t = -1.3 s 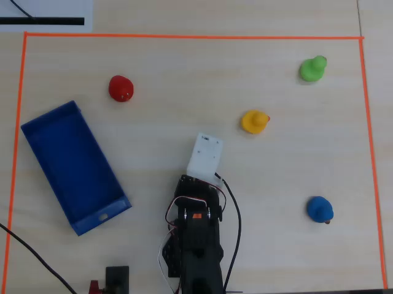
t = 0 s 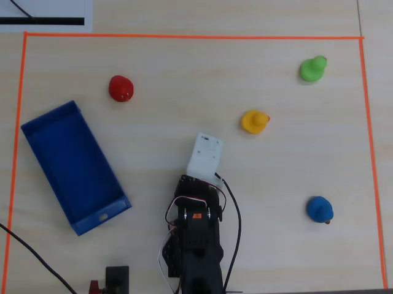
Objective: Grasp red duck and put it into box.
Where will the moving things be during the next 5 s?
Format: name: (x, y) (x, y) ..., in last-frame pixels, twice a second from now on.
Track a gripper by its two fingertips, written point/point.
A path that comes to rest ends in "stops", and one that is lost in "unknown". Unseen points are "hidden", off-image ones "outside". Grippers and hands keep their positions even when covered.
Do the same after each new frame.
gripper: (194, 181)/(192, 181) (194, 181)/(192, 181) (194, 181)/(192, 181) (194, 181)/(193, 181) (183, 133)/(153, 123) (125, 110)/(91, 99) (135, 96)/(103, 86) (139, 97)/(110, 86) (137, 98)/(131, 95) (101, 147)/(95, 144) (62, 159)/(56, 157)

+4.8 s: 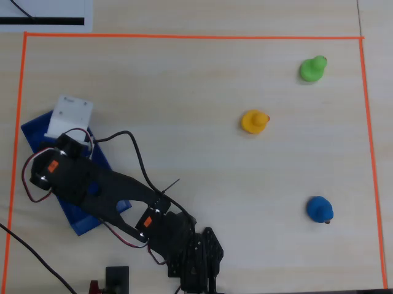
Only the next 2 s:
red duck: hidden (71, 168) (71, 174) (72, 179) (72, 184)
gripper: (69, 161)/(63, 160) (71, 153)/(32, 146) (171, 148)/(171, 148) (198, 182)/(198, 182) (205, 182)/(203, 181)

